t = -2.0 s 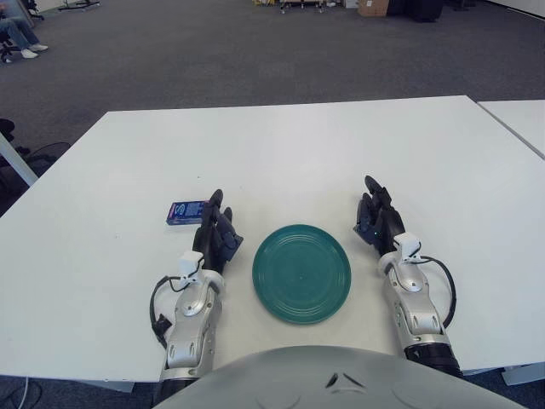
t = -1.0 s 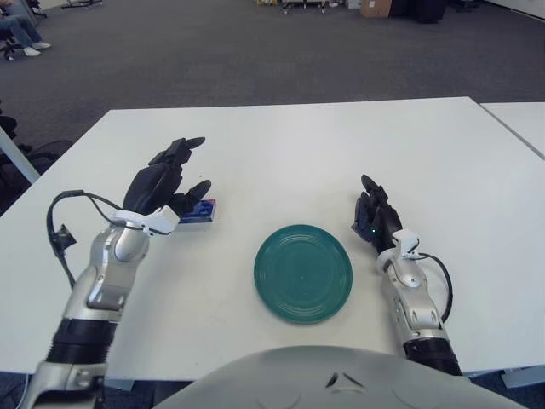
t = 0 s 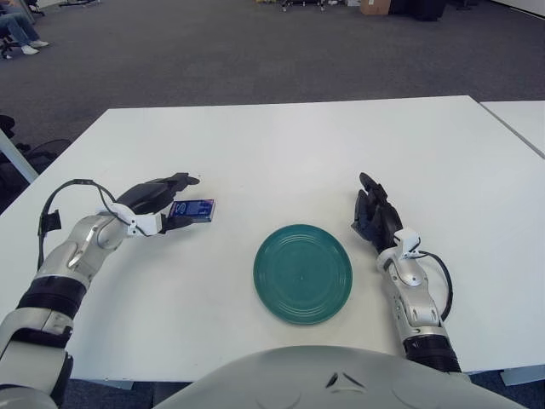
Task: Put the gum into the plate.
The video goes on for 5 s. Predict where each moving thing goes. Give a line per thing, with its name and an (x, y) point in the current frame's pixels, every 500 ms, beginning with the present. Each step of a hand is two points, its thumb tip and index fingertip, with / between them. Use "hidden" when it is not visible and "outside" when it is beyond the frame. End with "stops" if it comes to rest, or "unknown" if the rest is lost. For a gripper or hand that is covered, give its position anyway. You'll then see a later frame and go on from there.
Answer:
blue and pink gum pack: (191, 211) (190, 211) (190, 211) (190, 211) (191, 210) (193, 208) (194, 205) (194, 202) (193, 201) (192, 200) (188, 202)
left robot hand: (192, 220)/(199, 181) (194, 221)/(199, 183) (195, 222)/(199, 185) (196, 224)/(199, 188) (199, 225)/(201, 191) (201, 221)/(203, 189) (200, 217)/(203, 189) (199, 214)/(203, 190) (197, 213)/(203, 190) stops

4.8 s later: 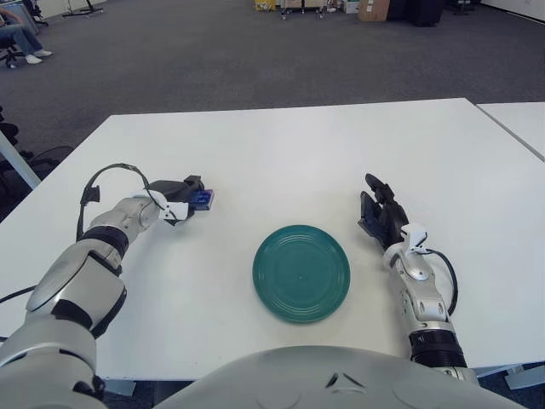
blue and pink gum pack: (192, 200) (184, 204) (174, 207) (168, 209) (172, 206) (177, 196) (184, 184) (196, 175) (225, 179) (269, 199) (288, 223)
left robot hand: (194, 212)/(202, 190) (184, 216)/(195, 194) (172, 219)/(186, 198) (166, 222)/(179, 199) (169, 218)/(182, 195) (171, 209)/(186, 184) (177, 197)/(195, 171) (190, 188)/(210, 161) (215, 192)/(239, 165) (255, 209)/(282, 186) (272, 227)/(302, 212)

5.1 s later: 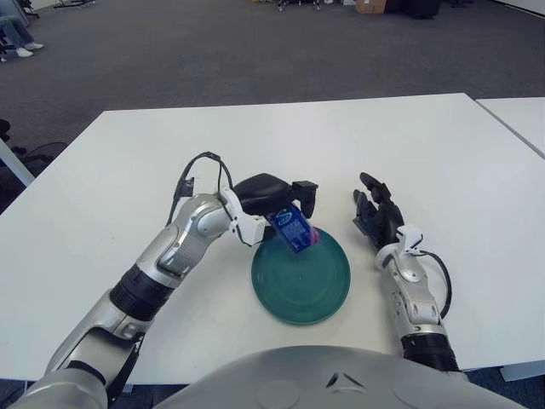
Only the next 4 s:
blue and pink gum pack: (292, 228) (292, 249) (288, 283) (289, 281) stops
left robot hand: (275, 231)/(307, 217) (274, 248)/(302, 242) (269, 265)/(291, 262) (273, 270)/(305, 252) (278, 276)/(319, 243) (270, 243)/(296, 202) (260, 200)/(264, 154) (248, 193)/(246, 155) (235, 194)/(232, 170)

